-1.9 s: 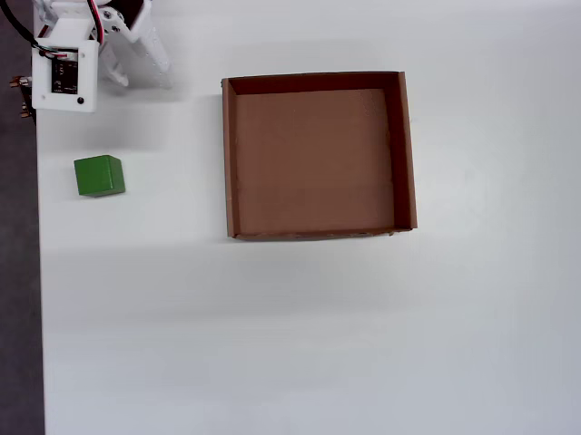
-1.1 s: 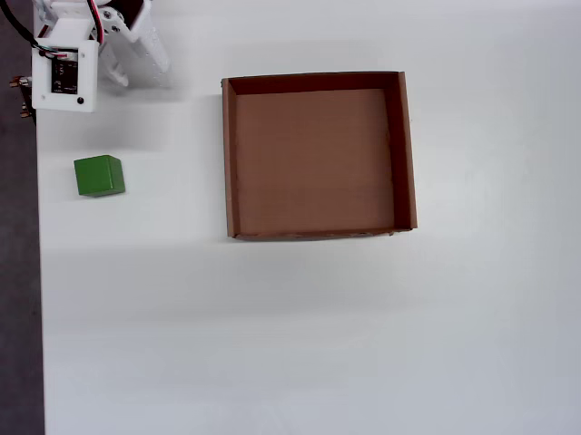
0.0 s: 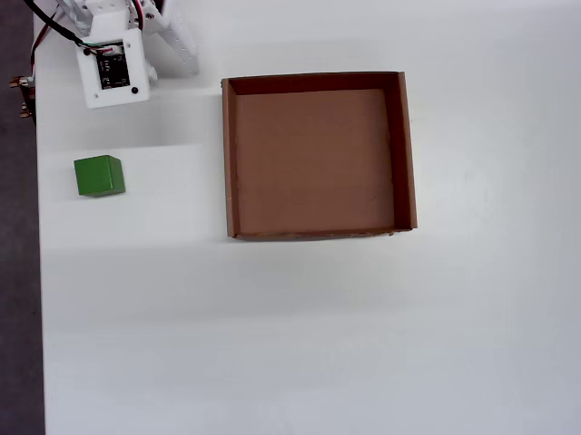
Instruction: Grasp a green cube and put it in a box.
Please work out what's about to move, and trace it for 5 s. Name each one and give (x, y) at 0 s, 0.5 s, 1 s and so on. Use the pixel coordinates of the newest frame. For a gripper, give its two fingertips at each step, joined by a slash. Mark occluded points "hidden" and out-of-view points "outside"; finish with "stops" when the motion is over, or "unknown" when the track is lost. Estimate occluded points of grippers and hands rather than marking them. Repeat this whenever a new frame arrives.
green cube: (99, 176) (99, 176) (99, 176) (99, 176) (99, 176) (99, 176) (99, 176) (99, 176) (99, 177) (101, 180) (143, 196)
white robot gripper: (154, 79)/(195, 74) (122, 103)/(173, 92) (90, 127)/(150, 109) (72, 164)/(135, 144) (68, 189)/(131, 168) (76, 190)/(139, 168) (80, 185)/(138, 163) (79, 184)/(126, 170) (78, 187)/(124, 176) (80, 190)/(125, 179) (122, 205)/(169, 194)

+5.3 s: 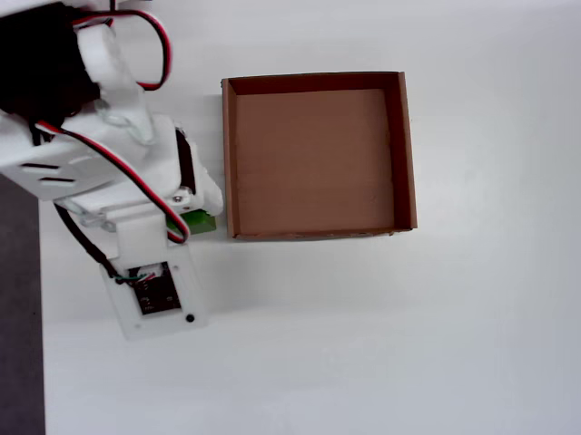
green cube: (191, 212) (273, 162) (285, 145) stops
white robot gripper: (169, 219)/(219, 209) (252, 169)/(300, 157) (264, 152)/(308, 140) (263, 150)/(306, 136) (262, 150)/(307, 136) (253, 150)/(305, 137) (244, 150)/(303, 137) (213, 150)/(278, 140) (157, 145)/(227, 141) (138, 126)/(194, 123) (117, 103)/(163, 102)

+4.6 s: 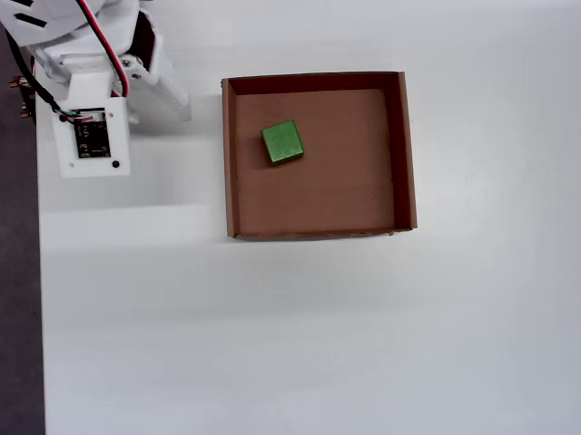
white robot gripper: (135, 122)/(188, 120) (113, 98)/(157, 98) (113, 89)/(156, 89) (117, 84)/(161, 84) stops

